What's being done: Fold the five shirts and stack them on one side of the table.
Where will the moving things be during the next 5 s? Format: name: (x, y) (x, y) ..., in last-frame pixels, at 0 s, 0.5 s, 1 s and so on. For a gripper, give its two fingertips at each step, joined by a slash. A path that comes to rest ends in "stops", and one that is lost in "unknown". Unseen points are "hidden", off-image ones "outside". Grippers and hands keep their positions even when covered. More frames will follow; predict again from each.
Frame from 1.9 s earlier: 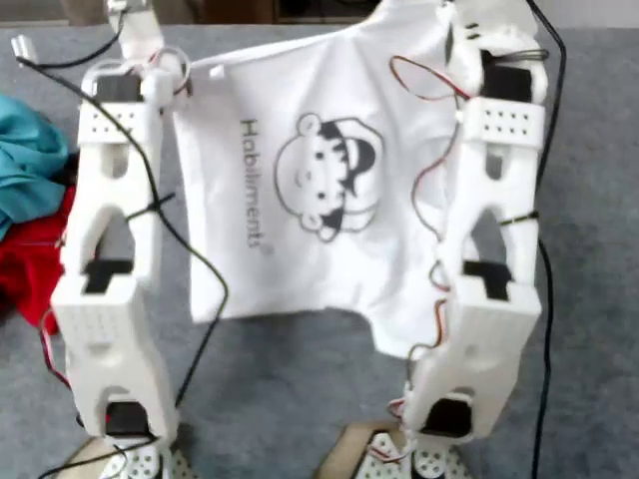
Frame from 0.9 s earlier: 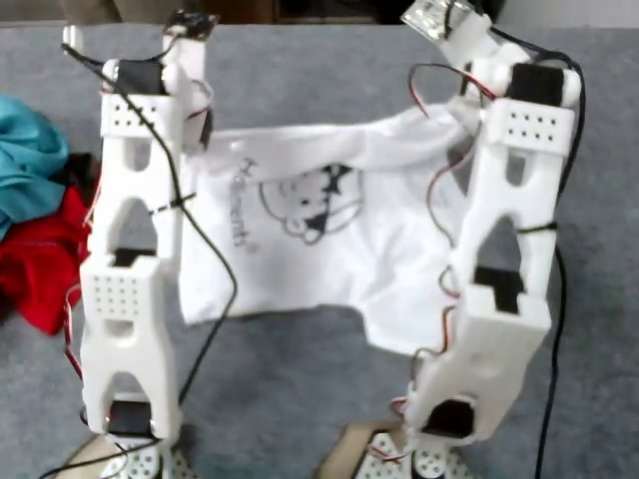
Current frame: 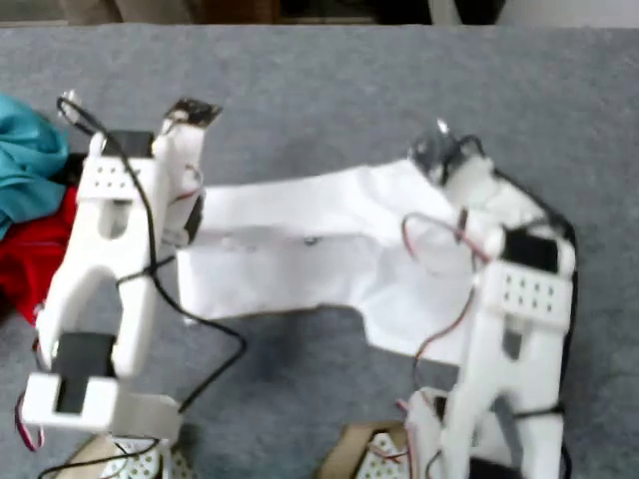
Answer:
left gripper: (174, 244)/(181, 244) (172, 276)/(179, 276) (175, 299)/(182, 299) (165, 262)/(176, 262) (155, 225)/(170, 225) (193, 226)/(200, 226) (181, 224)/(189, 224) (171, 211)/(179, 211) (176, 226)/(184, 226) (138, 268)/(146, 268) (124, 291)/(132, 290)
right gripper: (466, 243)/(472, 239) (453, 316)/(459, 312) (450, 341)/(456, 337) (452, 328)/(461, 321) (454, 315)/(465, 304) (455, 214)/(461, 210) (452, 197)/(458, 193) (465, 192)/(471, 188) (480, 212)/(486, 208) (462, 309)/(464, 297) (441, 357)/(443, 332)

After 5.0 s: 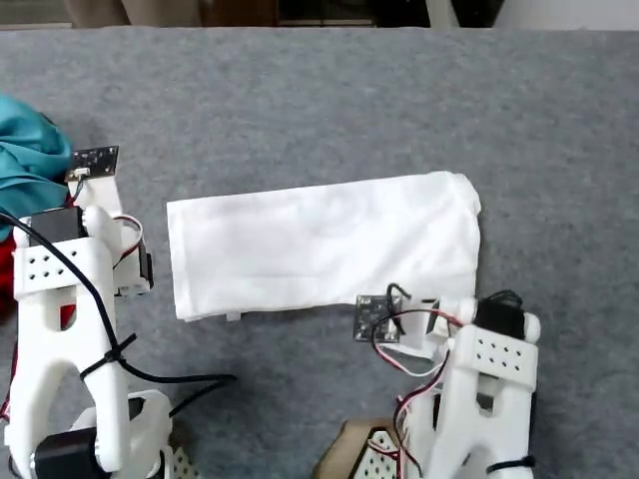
white printed T-shirt: (334, 253) (334, 253) (334, 253) (334, 253) (329, 246) (323, 238) stops
left gripper: (124, 291)/(132, 290) (124, 293)/(132, 292) (124, 293)/(132, 292) (124, 293)/(132, 292) (124, 293)/(132, 292) (124, 293)/(132, 292) (124, 293)/(132, 292) (124, 293)/(132, 292) (142, 293)/(169, 292) (152, 289)/(200, 285) (157, 281)/(201, 275)
right gripper: (441, 357)/(443, 332) (430, 367)/(432, 339) (437, 349)/(435, 325) (436, 329)/(436, 322) (433, 278)/(433, 271) (415, 227)/(415, 220) (414, 222)/(415, 209) (412, 217)/(414, 198) (444, 222)/(456, 212) (508, 269)/(522, 265) (514, 281)/(527, 279)

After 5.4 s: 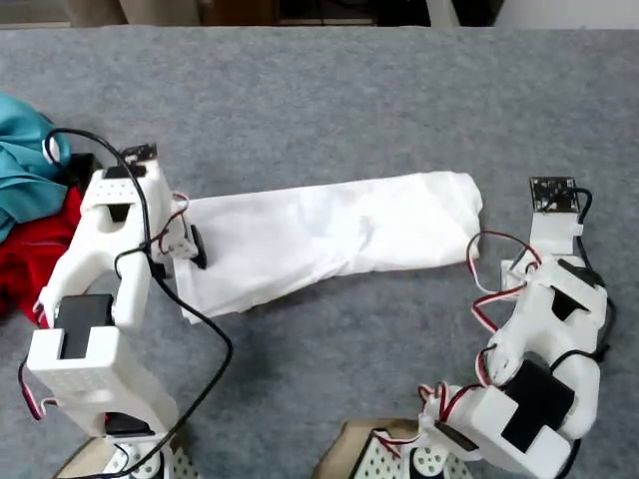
white printed T-shirt: (323, 238) (305, 237) (288, 236) (283, 234) (323, 232) (341, 228) stops
left gripper: (161, 273)/(203, 267) (151, 255)/(181, 251) (142, 237)/(159, 234) (161, 222)/(169, 220) (287, 218)/(295, 218) (367, 219)/(374, 220) (399, 220)/(415, 222) (374, 203)/(394, 205) (360, 192)/(376, 193) (365, 194)/(378, 194) (370, 195)/(379, 195)

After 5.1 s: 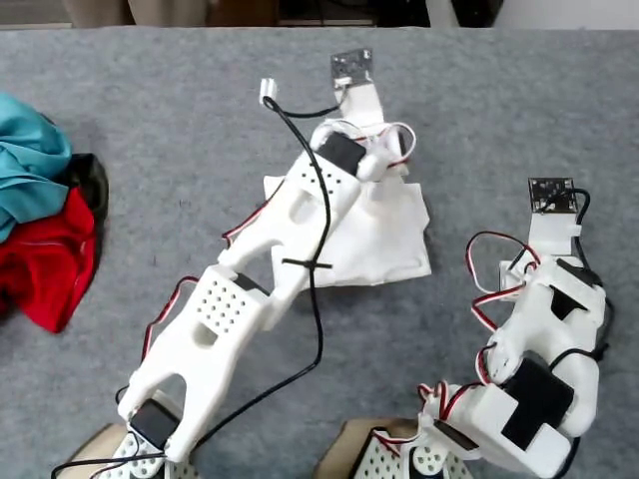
left gripper: (371, 196)/(379, 196) (338, 191)/(346, 191) (368, 205)/(376, 205) (359, 178)/(367, 177) (296, 176)/(304, 174) (233, 187)/(241, 186) (252, 196)/(260, 196) (254, 203)/(262, 203) stops
right gripper: (519, 289)/(531, 289) (519, 289)/(531, 289) (519, 289)/(531, 289) (519, 289)/(531, 289) (513, 275)/(525, 274) (483, 245)/(494, 242) (416, 239)/(425, 235) (424, 243)/(432, 240) (419, 214)/(428, 211) (415, 185)/(424, 182) (444, 160)/(453, 157)

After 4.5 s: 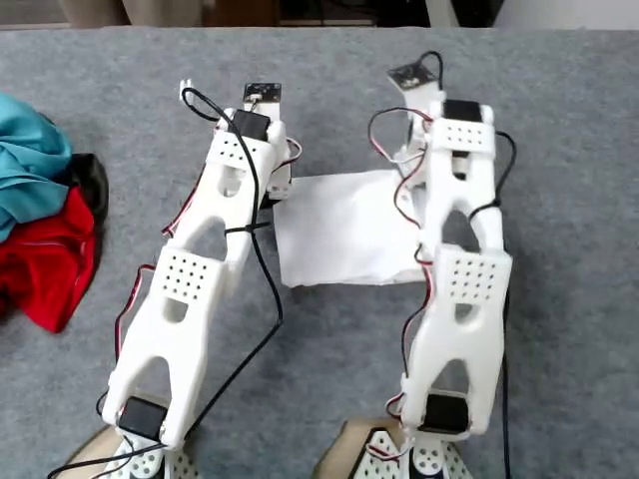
white printed T-shirt: (353, 229) (353, 229) (353, 229) (353, 229) (353, 229) (353, 229) (353, 228) (352, 228) (359, 222) (431, 271) (548, 358)
left gripper: (260, 207)/(268, 207) (258, 203)/(266, 203) (253, 201)/(261, 201) (252, 201)/(260, 201) (252, 202)/(260, 202) (252, 202)/(260, 202) (252, 202)/(260, 202) (252, 202)/(260, 202) (223, 185)/(231, 184) (208, 179)/(216, 178) (201, 180)/(209, 179)
right gripper: (415, 185)/(424, 182) (444, 160)/(453, 157) (475, 172)/(486, 170) (460, 251)/(480, 252) (425, 263)/(457, 273) (392, 238)/(423, 260) (385, 239)/(412, 259) (389, 243)/(398, 249) (405, 238)/(413, 243) (474, 294)/(481, 300) (579, 392)/(583, 399)

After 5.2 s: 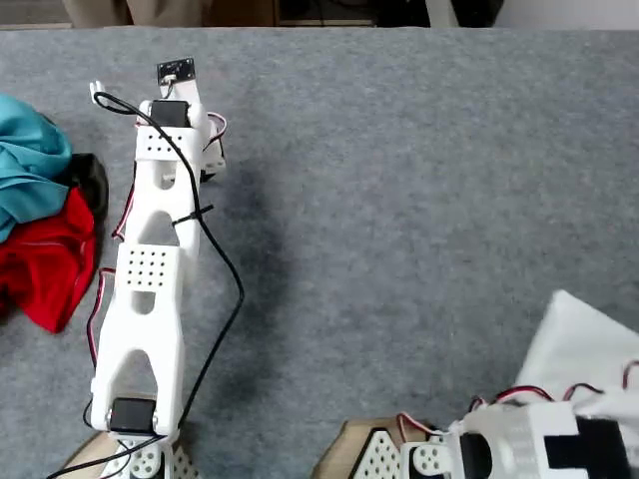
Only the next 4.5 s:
white printed T-shirt: (594, 392) (617, 417) stops
teal shirt: (18, 166) (18, 166) (18, 166) (14, 162) (5, 168) (15, 170) (80, 205) (238, 237) (248, 239) (248, 239)
left gripper: (199, 181)/(207, 180) (199, 181)/(207, 180) (195, 172)/(203, 171) outside outside outside (163, 141)/(171, 141) (338, 207)/(355, 210) (153, 184)/(213, 148) (148, 229)/(181, 218)
right gripper: (621, 431)/(624, 438) (633, 451)/(636, 458) (629, 442)/(637, 460) outside (563, 272)/(587, 296) (558, 270)/(582, 295) (546, 277)/(570, 302) (543, 260)/(569, 285) (403, 208)/(445, 217) (330, 217)/(365, 215)

